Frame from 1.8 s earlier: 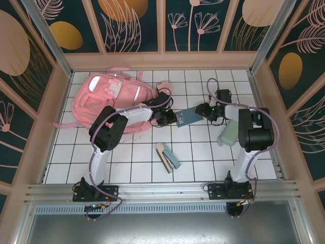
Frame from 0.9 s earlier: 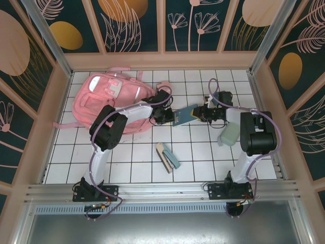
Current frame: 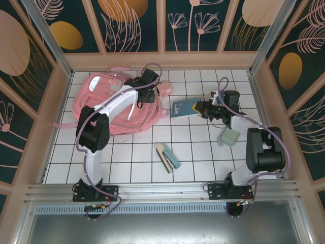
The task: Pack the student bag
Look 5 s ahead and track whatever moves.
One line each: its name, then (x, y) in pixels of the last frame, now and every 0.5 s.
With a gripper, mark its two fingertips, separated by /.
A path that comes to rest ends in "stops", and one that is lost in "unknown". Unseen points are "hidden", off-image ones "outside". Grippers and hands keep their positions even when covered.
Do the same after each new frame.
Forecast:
pink backpack: (116, 104) (116, 104) (116, 101) (117, 97) (117, 96) (116, 94) (116, 94) (116, 94) (116, 94) (117, 94) (119, 97)
teal notebook: (186, 108) (180, 108) (170, 103) (158, 97) hidden hidden hidden hidden hidden hidden hidden
robot's left gripper: (143, 97)/(148, 98) (142, 102)/(142, 103) (137, 88)/(137, 88) (126, 72)/(126, 72) (126, 68)/(126, 68) (124, 66)/(125, 66) (122, 65)/(123, 65) (123, 65)/(123, 65) (124, 66)/(124, 65) (124, 67)/(124, 66) (126, 73)/(126, 73)
robot's right gripper: (192, 107)/(193, 108) (186, 108)/(187, 109) (178, 103)/(179, 104) (153, 90)/(153, 91) (130, 86)/(130, 88) (116, 92)/(119, 96) (123, 89)/(128, 95) (124, 92)/(126, 94) (119, 94)/(121, 97) (122, 94)/(124, 97) (143, 93)/(147, 96)

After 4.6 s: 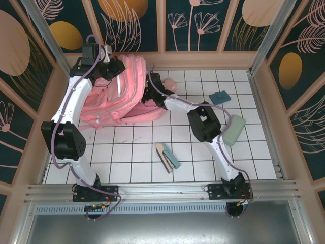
pink backpack: (117, 95) (120, 97) (121, 98) stops
pale green pencil case: (233, 130) hidden (233, 130) (233, 130) (233, 130) (229, 128) (203, 118) (172, 106) (153, 99) hidden hidden
robot's left gripper: (123, 67)/(124, 67) (126, 74)/(126, 74) (128, 75)/(128, 75) (128, 76)/(128, 76) (129, 77)/(129, 77) (129, 78)/(130, 77) (131, 77)/(132, 77) (132, 76)/(132, 75) (131, 73)/(131, 73) stops
robot's right gripper: (125, 91)/(127, 94) (151, 97)/(156, 100) (195, 103)/(205, 110) (226, 121)/(239, 134) (225, 128)/(239, 140) (225, 129)/(234, 136) (195, 108)/(204, 113) (156, 98)/(165, 103) (134, 95)/(142, 100) (128, 95)/(140, 103) (134, 94)/(148, 100)

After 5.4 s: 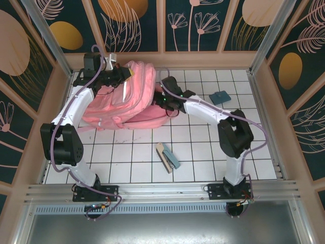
blue and beige stapler: (168, 158) (168, 158) (168, 158) (170, 149) (171, 145) (171, 143) (169, 136) (164, 107) (158, 100) (151, 100) (148, 101)
robot's right gripper: (149, 100)/(163, 104) (169, 128)/(179, 128) (167, 152)/(177, 150) (167, 147)/(175, 145) (175, 139)/(184, 138) (171, 147)/(177, 147) (173, 146)/(175, 146) (165, 113)/(167, 113) (151, 101)/(152, 101) (141, 97)/(148, 99) (148, 96)/(158, 99)

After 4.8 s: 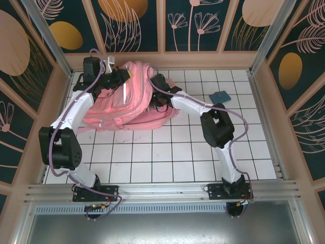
pink backpack: (124, 99) (124, 101) (124, 102) (123, 103) (123, 104) (122, 105) (121, 106) (121, 106) (120, 105) stops
blue and beige stapler: (148, 100) (147, 101) (147, 102) (146, 103) (145, 103) (145, 104) (144, 105) (144, 106) (144, 106) hidden (142, 102)
pink pencil sharpener: (169, 87) (169, 87) (169, 87) (169, 88) (169, 89) (169, 89) (170, 91) (169, 90) (150, 105) hidden hidden
robot's left gripper: (130, 75)/(130, 75) (131, 78)/(131, 78) (129, 83)/(129, 83) (129, 84)/(129, 84) (128, 86)/(129, 86) (127, 87)/(127, 87) (125, 88)/(125, 88) (127, 87)/(127, 87) (127, 83)/(128, 83) stops
robot's right gripper: (143, 98)/(152, 100) (162, 95)/(172, 98) (179, 89)/(189, 95) (164, 85)/(179, 85) (160, 89)/(175, 83) (163, 91)/(177, 85) (164, 91)/(175, 87) (168, 91)/(179, 88) (145, 104)/(156, 99) (136, 118)/(147, 112) (132, 125)/(143, 118)

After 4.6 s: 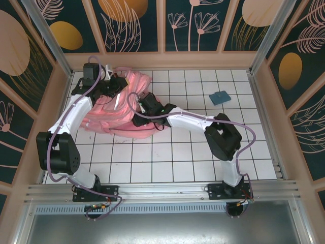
pink backpack: (119, 104) (118, 104) (118, 102) (118, 102) (118, 102) (119, 103) (119, 103) (121, 103) (125, 105) (129, 106) (130, 107)
pink pencil sharpener: hidden hidden hidden (141, 107) (141, 108) (143, 109) (145, 114) (145, 122) (151, 122) (157, 122) (157, 122)
robot's left gripper: (127, 83)/(127, 83) (127, 84)/(127, 84) (126, 81)/(126, 81) (126, 83)/(127, 82) (126, 83)/(127, 82) (126, 82)/(127, 82) (126, 82)/(127, 82) (127, 83)/(127, 82) (130, 83)/(130, 83) (143, 88)/(143, 88) (143, 89)/(143, 89)
robot's right gripper: (135, 120)/(146, 114) (132, 125)/(143, 119) (140, 113)/(151, 107) (135, 124)/(145, 116) (135, 126)/(148, 116) (149, 103)/(155, 101) (147, 100)/(150, 100) (143, 113)/(148, 112) (169, 95)/(178, 96) (211, 91)/(224, 102) (210, 93)/(222, 104)

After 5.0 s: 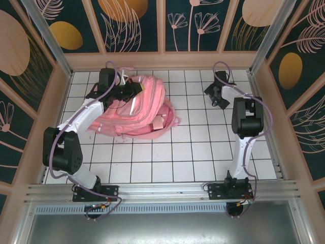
pink backpack: (130, 107) (130, 107) (131, 106) (131, 104) (131, 104) (131, 104) (137, 105) (149, 106) (162, 107) (167, 107) (166, 107)
small dark teal wallet: (220, 98) (218, 97) (201, 95) (167, 101) (150, 117) (148, 121) (147, 124) hidden hidden hidden hidden
robot's left gripper: (143, 89)/(143, 89) (143, 89)/(143, 89) (143, 87)/(143, 87) (142, 82)/(142, 82) (141, 82)/(141, 81) (141, 84)/(141, 83) (143, 85)/(143, 84) (165, 86)/(165, 86) (183, 87)/(187, 85) (152, 103)/(157, 100) (143, 128)/(147, 125)
robot's right gripper: (210, 93)/(222, 104) (217, 97)/(220, 100) (208, 98)/(209, 98) (161, 102)/(162, 103) (146, 116)/(155, 116) (164, 104)/(173, 105) (172, 107)/(179, 108) (194, 111)/(194, 111) (211, 116)/(214, 117) (210, 110)/(222, 116) (192, 102)/(209, 106)

